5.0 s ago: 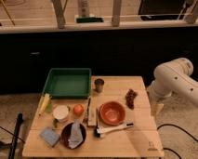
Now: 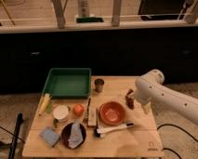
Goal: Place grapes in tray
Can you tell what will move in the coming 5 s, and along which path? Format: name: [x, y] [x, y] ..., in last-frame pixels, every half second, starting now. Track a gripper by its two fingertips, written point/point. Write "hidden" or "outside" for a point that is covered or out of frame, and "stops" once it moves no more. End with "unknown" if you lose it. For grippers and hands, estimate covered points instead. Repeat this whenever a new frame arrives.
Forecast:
bunch of dark red grapes: [131, 99] [131, 99] [131, 99] [131, 99] [131, 99] [131, 99] [130, 98] [131, 94] [131, 91] [132, 88] [132, 84]
robot's right gripper: [146, 113]/[130, 98] [145, 113]/[129, 99] [145, 112]/[129, 99] [144, 112]/[128, 98] [142, 109]/[126, 96] [138, 108]/[124, 96] [133, 106]/[128, 102] [131, 104]/[130, 104] [134, 97]/[133, 97] [135, 89]/[134, 89] [132, 84]/[131, 84]

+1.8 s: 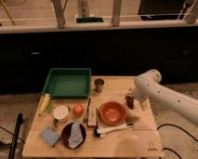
bunch of dark red grapes: [131, 99] [131, 99] [130, 99] [131, 96] [131, 92] [132, 89] [132, 85] [129, 84] [124, 84] [118, 83] [113, 83]
robot's right gripper: [143, 110]/[128, 96] [139, 109]/[125, 96] [134, 107]/[126, 100] [131, 104]/[130, 104] [132, 102]/[131, 101] [135, 92]/[134, 91] [136, 85]/[135, 85] [127, 84]/[125, 84] [119, 83]/[118, 82] [115, 81]/[114, 81] [109, 80]/[108, 80]

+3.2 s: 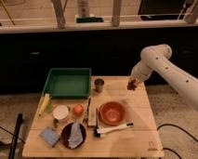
bunch of dark red grapes: [132, 84] [127, 84] [122, 84] [116, 83] [111, 83] [106, 83] [100, 82] [95, 82] [90, 82] [84, 82] [79, 81]
robot's right gripper: [132, 84]/[131, 84] [126, 84]/[125, 83] [117, 82]/[116, 82] [112, 81]/[110, 80] [107, 79]/[106, 79] [99, 78]/[98, 78] [91, 78]/[90, 77] [89, 77]/[88, 77] [82, 78]/[81, 77] [80, 79]/[79, 79] [80, 80]/[79, 80]

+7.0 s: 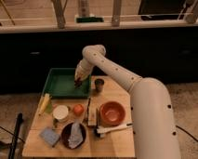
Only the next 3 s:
bunch of dark red grapes: [78, 82] [78, 87] stops
robot's right gripper: [85, 82]/[71, 80] [86, 82]/[68, 79] [85, 82]/[67, 79] stops

